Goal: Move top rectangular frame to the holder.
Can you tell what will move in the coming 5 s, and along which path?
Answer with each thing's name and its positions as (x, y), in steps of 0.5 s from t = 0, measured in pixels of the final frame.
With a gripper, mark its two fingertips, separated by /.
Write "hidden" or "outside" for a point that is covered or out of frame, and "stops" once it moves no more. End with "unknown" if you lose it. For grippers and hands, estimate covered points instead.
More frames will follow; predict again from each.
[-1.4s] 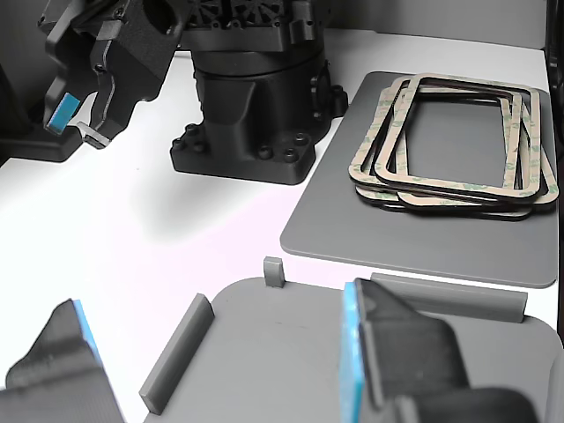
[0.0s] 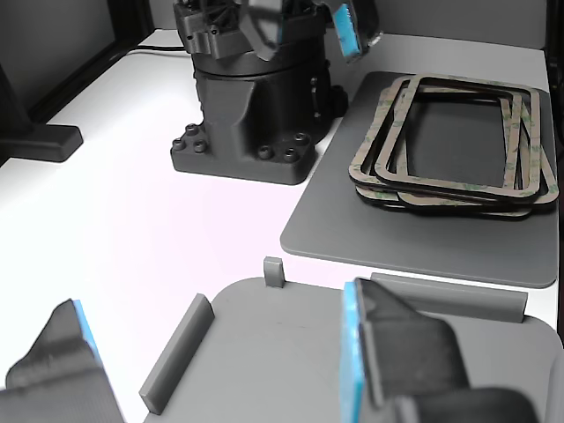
rectangular frame with adhesive backing: (465, 134) (465, 134) (465, 134) (465, 134) (465, 134) (465, 134) (465, 134) (468, 135) (472, 137) (472, 143) (472, 149)
right gripper: (268, 58)/(352, 61) (420, 109)/(450, 94) (485, 156)/(493, 132) (489, 188)/(495, 160) (486, 197)/(493, 169) (485, 197)/(492, 173) (484, 197)/(490, 177) (482, 197)/(486, 182) (468, 195)/(472, 185) (409, 183)/(421, 177) (350, 170)/(371, 168)

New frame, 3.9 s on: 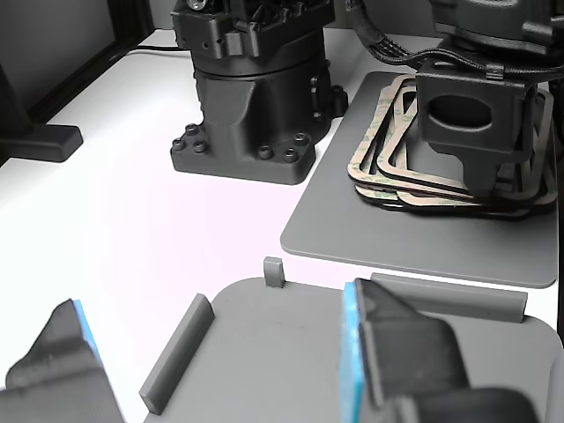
rectangular frame with adhesive backing: (472, 136) (472, 142) (472, 148) (465, 168) (427, 244) (389, 321) (363, 369) (357, 373) (359, 374) (360, 375) (362, 378)
right gripper: (479, 197)/(482, 187) (421, 185)/(431, 178) (362, 173)/(381, 170) (302, 178)/(328, 178) (242, 250)/(265, 254) (181, 322)/(203, 329) (142, 367)/(163, 376) (139, 370)/(160, 378) (144, 371)/(165, 379) (148, 373)/(169, 380) (137, 365)/(171, 379)

